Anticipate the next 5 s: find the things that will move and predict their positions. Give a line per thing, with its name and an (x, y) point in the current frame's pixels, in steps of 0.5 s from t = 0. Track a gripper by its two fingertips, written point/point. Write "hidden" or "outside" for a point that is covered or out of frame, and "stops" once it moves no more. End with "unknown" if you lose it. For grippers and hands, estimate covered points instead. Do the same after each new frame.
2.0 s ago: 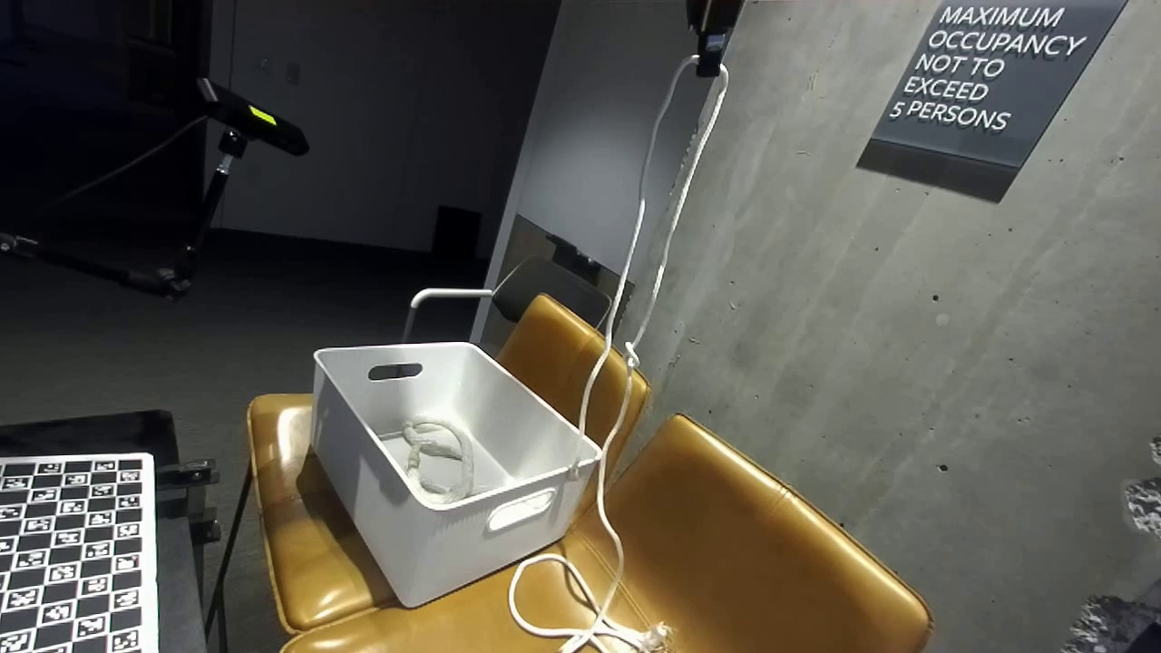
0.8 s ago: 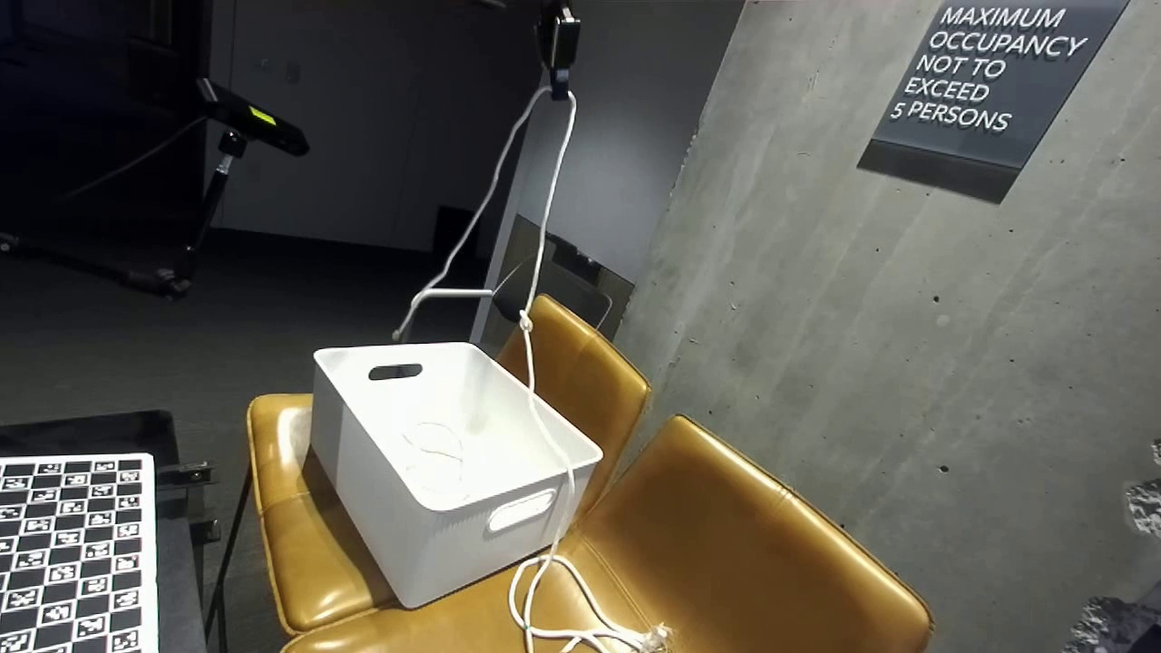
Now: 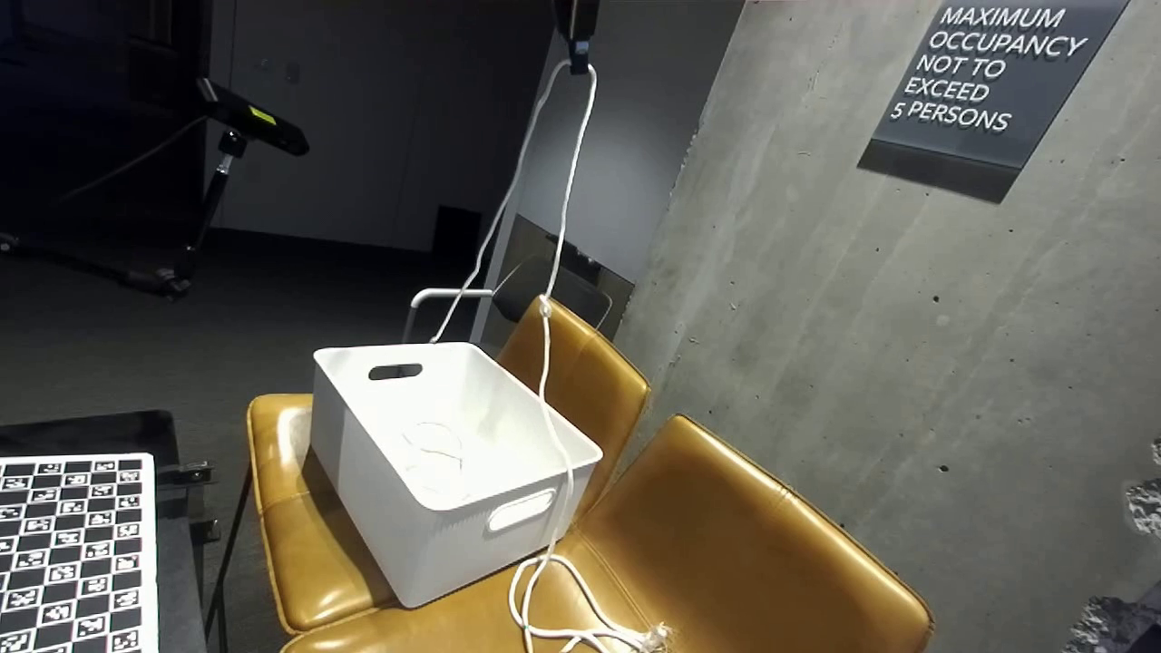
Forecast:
long knotted white rope: (539, 272) (560, 257) (546, 294) (515, 361) (486, 442) (479, 467) stops
gripper: (582, 72)/(581, 72) (605, 33)/(604, 33) (598, 77)/(598, 77) (563, 145)/(562, 145) (538, 228)/(529, 226) (590, 334)/(572, 318) (608, 472)/(599, 436) (591, 515)/(606, 476) (587, 532)/(610, 497) (567, 497)/(592, 473) (574, 495)/(586, 486)

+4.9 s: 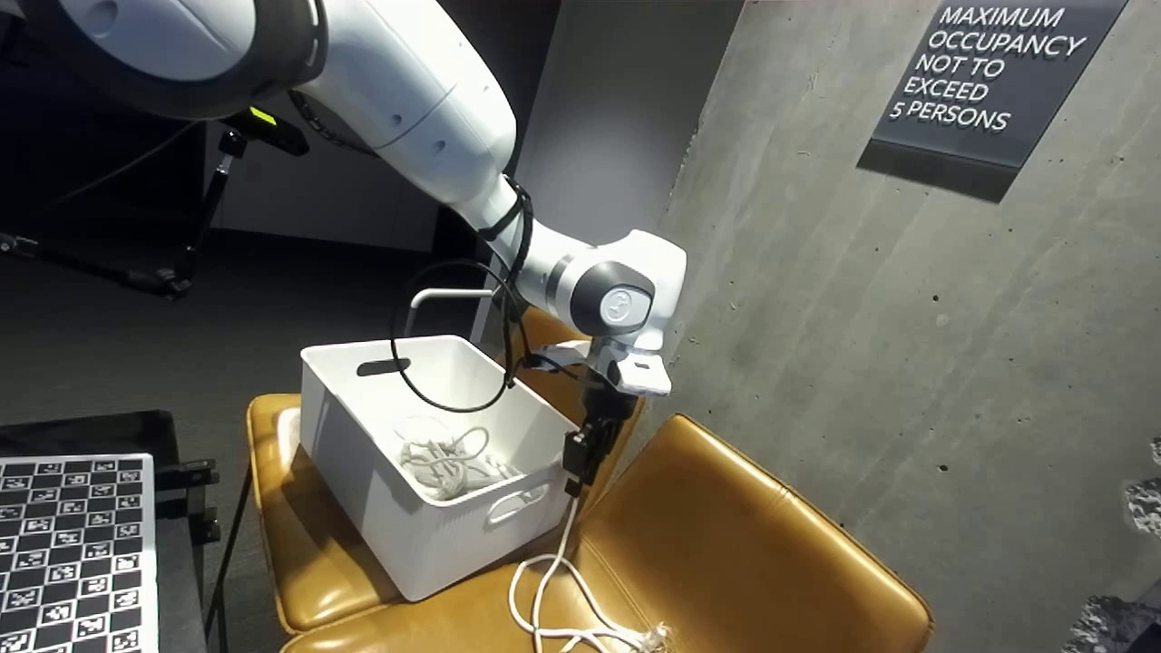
long knotted white rope: (481, 466) (503, 463) (505, 427) (450, 376) (427, 430) (426, 453) stops
gripper: (573, 494)/(585, 483) (591, 481)/(592, 480) (568, 363)/(569, 362) (480, 272)/(481, 271) (457, 326)/(459, 314) (556, 432)/(552, 395) (581, 575)/(578, 522) (582, 607)/(582, 554) (569, 628)/(574, 575) outside/(568, 604) outside/(564, 613)

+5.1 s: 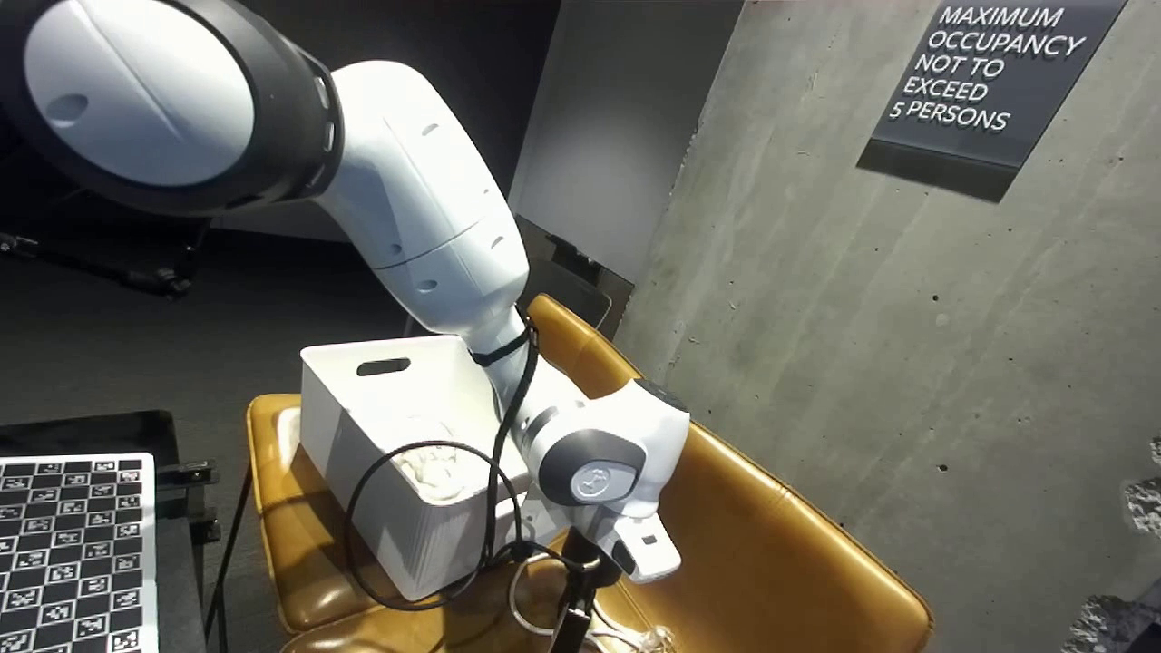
white rope with frayed ends: (584, 615) (584, 615) (583, 620) (577, 635) (593, 643) (650, 530) (606, 387) (522, 321) (475, 331) (436, 406) (421, 446)
gripper: outside/(564, 613) outside/(561, 638) outside outside outside (669, 499)/(669, 499) (625, 301)/(625, 301) (520, 223)/(520, 223) (483, 271)/(483, 271) (465, 339)/(460, 336) (541, 445)/(522, 422)

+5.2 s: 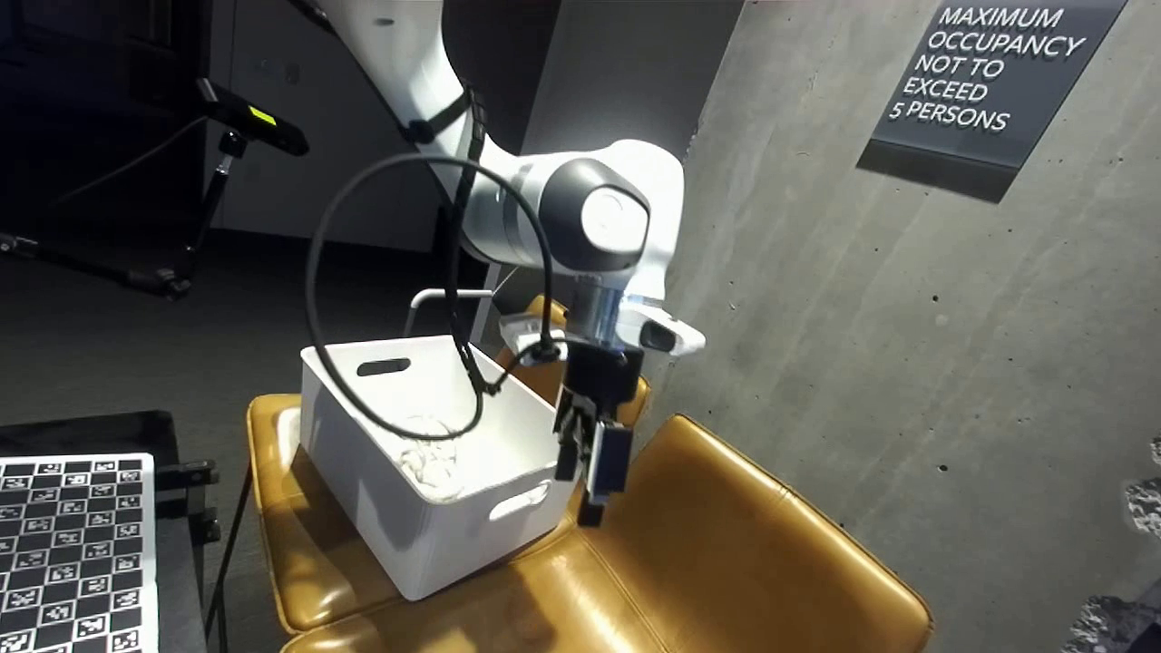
short white rope: hidden hidden hidden hidden hidden hidden hidden hidden (628, 590) (611, 530) (573, 446)
gripper: (588, 520)/(563, 480) outside/(604, 635) outside outside outside outside outside outside (668, 588)/(667, 585) (635, 473)/(634, 471) (597, 372)/(595, 371)

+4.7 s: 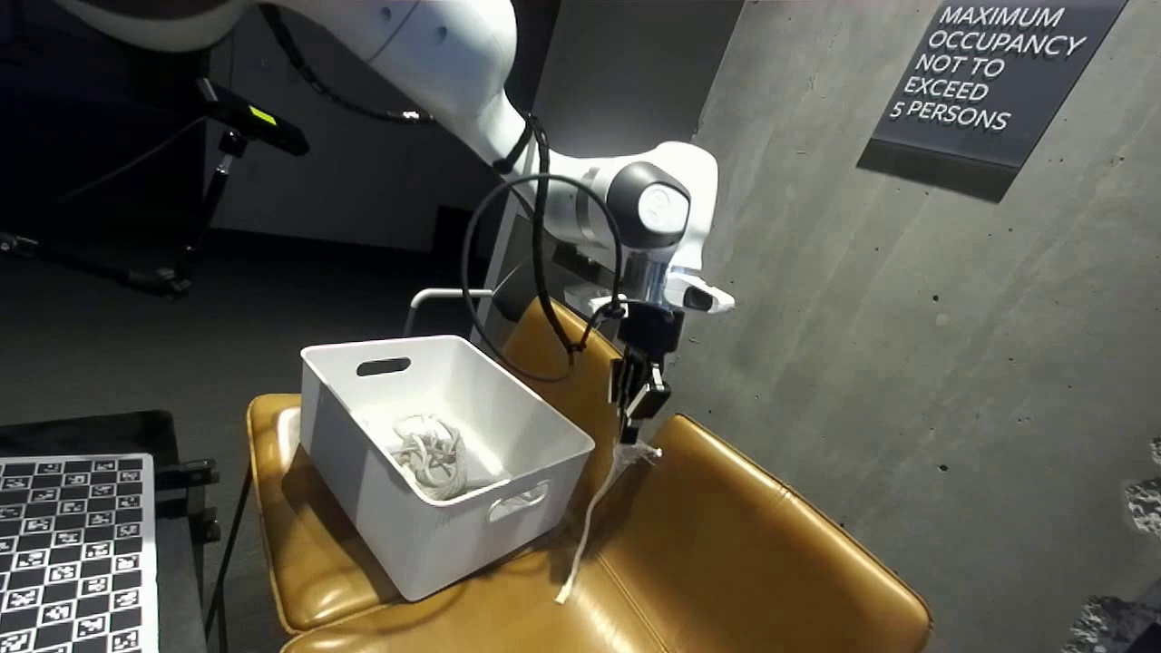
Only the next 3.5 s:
short white rope: (600, 502) (560, 417) (485, 358) (408, 300) (413, 343) (422, 413) (423, 448) (423, 448)
gripper: (627, 442)/(626, 440) (569, 337)/(567, 336) (465, 237)/(463, 236) (417, 226)/(415, 225) (451, 279)/(449, 278) (442, 317)/(430, 305) (378, 323)/(365, 303) (374, 289)/(365, 274)

